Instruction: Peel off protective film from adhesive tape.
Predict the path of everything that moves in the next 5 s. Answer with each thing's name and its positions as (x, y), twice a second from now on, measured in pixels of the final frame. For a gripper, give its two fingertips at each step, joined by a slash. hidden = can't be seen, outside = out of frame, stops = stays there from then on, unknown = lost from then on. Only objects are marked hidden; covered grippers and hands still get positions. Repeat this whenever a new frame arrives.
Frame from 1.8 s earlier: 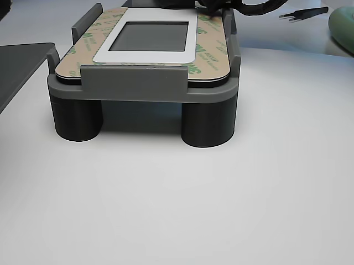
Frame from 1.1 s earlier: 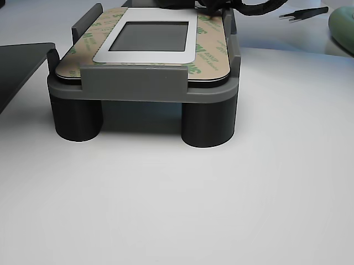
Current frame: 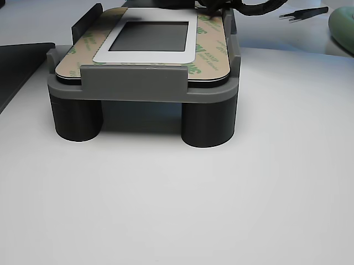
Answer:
left gripper: outside (133, 10)/(147, 9) (132, 12)/(146, 11) (132, 13)/(145, 13) (132, 15)/(144, 14) (132, 16)/(143, 15) (132, 16)/(144, 15) (133, 15)/(145, 15) (133, 15)/(145, 15) stops

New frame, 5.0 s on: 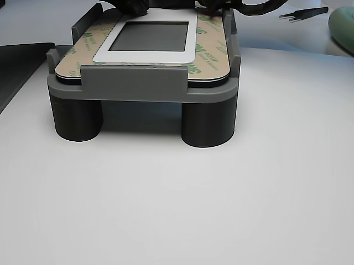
left gripper: (131, 15)/(142, 15) (130, 12)/(142, 12) (129, 10)/(142, 9) (129, 8)/(142, 8) (129, 10)/(142, 10) (130, 11)/(143, 11) (131, 12)/(143, 12) (131, 13)/(144, 13) (132, 14)/(144, 14) (131, 15)/(143, 15) (129, 15)/(141, 15)

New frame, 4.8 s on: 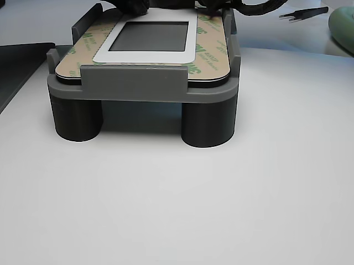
left gripper: (131, 15)/(142, 15) (127, 15)/(138, 15) (124, 14)/(135, 14) (125, 12)/(137, 12) (125, 9)/(138, 9) (124, 12)/(136, 12) (123, 13)/(134, 13) (120, 12)/(132, 11) (118, 10)/(131, 9) (118, 13)/(130, 12) (118, 15)/(130, 14)

